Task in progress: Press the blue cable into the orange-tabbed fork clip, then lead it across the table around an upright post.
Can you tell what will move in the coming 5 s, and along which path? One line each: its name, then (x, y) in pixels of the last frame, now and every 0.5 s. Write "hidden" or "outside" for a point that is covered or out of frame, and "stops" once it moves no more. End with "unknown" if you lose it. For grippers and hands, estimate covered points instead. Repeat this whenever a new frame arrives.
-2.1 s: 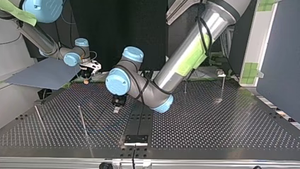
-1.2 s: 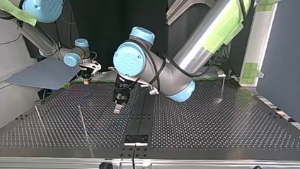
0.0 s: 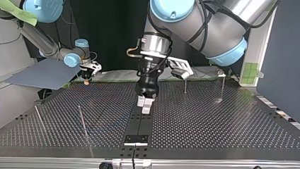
robot's left gripper: (144, 109) (150, 100) (140, 80) (131, 81) (127, 84) (122, 91) (116, 96) (104, 104) (110, 116) (123, 112) (120, 111)

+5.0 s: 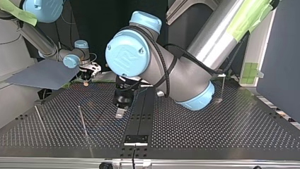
robot's left gripper: (120, 111) (117, 111) (124, 107) (129, 107) (133, 101) (136, 92) (141, 83) (145, 74) (151, 65) (160, 54) (162, 49)

